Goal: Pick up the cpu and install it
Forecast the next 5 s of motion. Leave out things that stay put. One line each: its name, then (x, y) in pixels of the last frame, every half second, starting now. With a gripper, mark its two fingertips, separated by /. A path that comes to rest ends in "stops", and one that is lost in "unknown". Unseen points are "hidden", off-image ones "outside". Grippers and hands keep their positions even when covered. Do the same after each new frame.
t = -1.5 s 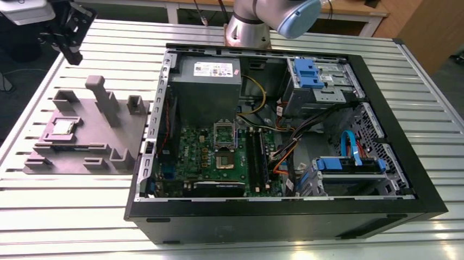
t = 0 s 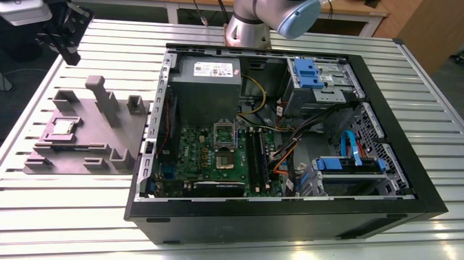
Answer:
gripper: (73, 64)/(73, 64) (73, 64)/(72, 64) (72, 64)/(72, 64) (71, 64)/(71, 64) (71, 64)/(70, 64) (71, 64)/(70, 64) (70, 65)/(70, 65) (64, 65)/(64, 65) (60, 65)/(60, 65) stops

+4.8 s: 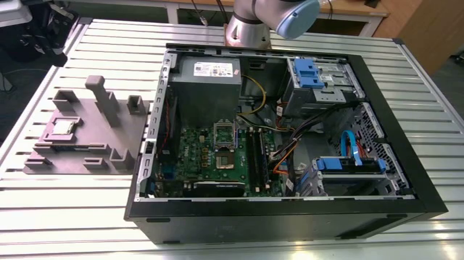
gripper: (60, 65)/(60, 65) (60, 65)/(60, 65) (59, 65)/(59, 65) (58, 65)/(58, 65) (56, 65)/(56, 65) (54, 65)/(54, 65) (53, 65)/(53, 65) stops

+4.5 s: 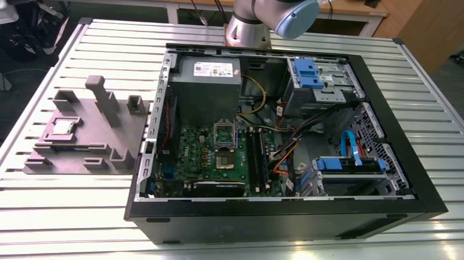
gripper: (51, 65)/(51, 65) (50, 65)/(50, 65) (50, 66)/(49, 66) (49, 66)/(49, 66) (48, 66)/(48, 66) (48, 66)/(48, 66) (48, 66)/(48, 66) (44, 67)/(44, 67) (37, 67)/(37, 67) (29, 67)/(29, 67) (21, 67)/(21, 67)

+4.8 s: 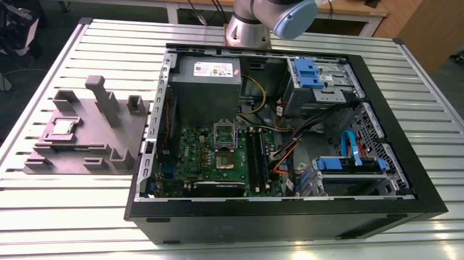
gripper: (25, 67)/(25, 67) (17, 67)/(17, 67) (9, 66)/(9, 66) (7, 66)/(7, 66) (7, 66)/(7, 66) (7, 66)/(7, 66) (10, 67)/(4, 66) (16, 67)/outside (19, 66)/outside (19, 66)/outside (26, 75)/outside

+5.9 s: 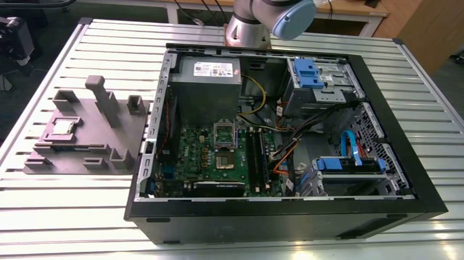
gripper: (27, 76)/(0, 75) (28, 78)/(2, 77) (29, 79)/(3, 78) (30, 80)/(4, 79) (30, 80)/(4, 79) (30, 80)/(4, 80) stops

